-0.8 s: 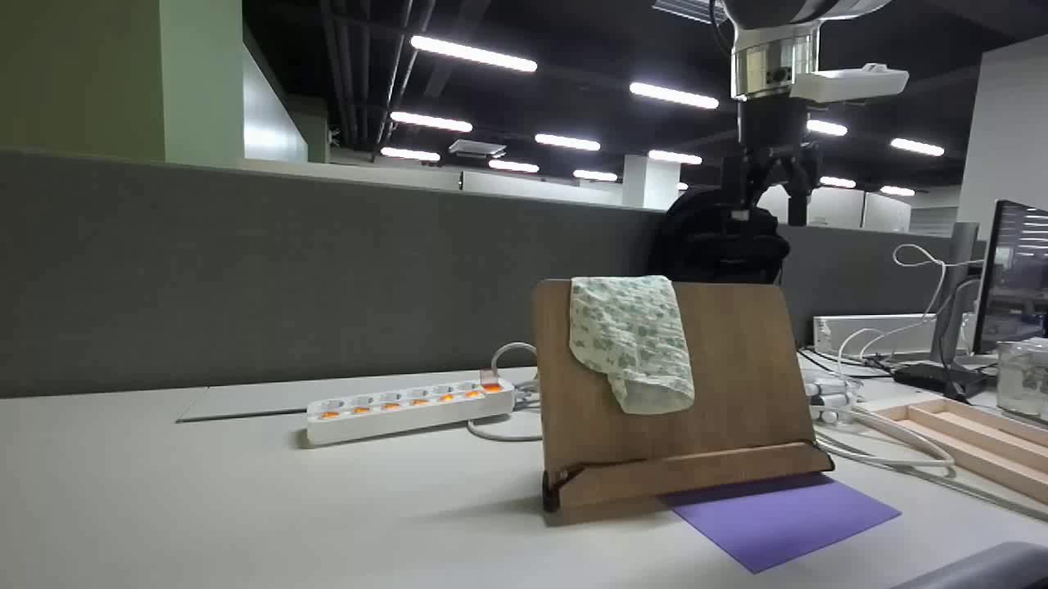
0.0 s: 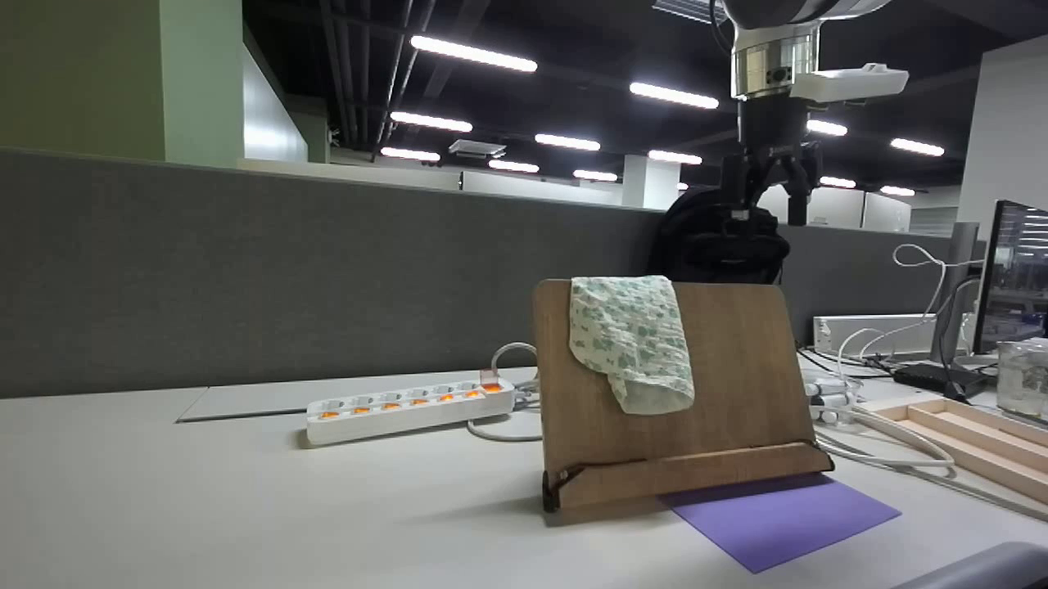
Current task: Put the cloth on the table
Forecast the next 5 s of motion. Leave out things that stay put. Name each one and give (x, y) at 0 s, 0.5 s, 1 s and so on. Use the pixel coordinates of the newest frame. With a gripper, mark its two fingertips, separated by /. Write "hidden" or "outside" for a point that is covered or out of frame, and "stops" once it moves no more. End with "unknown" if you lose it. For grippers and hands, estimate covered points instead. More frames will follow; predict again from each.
green patterned cloth: (632, 340) (632, 340) (632, 340) (632, 340) (632, 341) (604, 347) (545, 358) (489, 372) (475, 423) (461, 474) (453, 487)
gripper: (793, 224)/(749, 237) (765, 238)/(725, 250) (701, 273)/(664, 284) (678, 289)/(645, 299) (663, 300)/(648, 305) (653, 302)/(653, 302) (595, 304)/(595, 304) (489, 294)/(488, 294) (487, 347)/(486, 348) (464, 419)/(463, 420) (447, 428)/(432, 440)

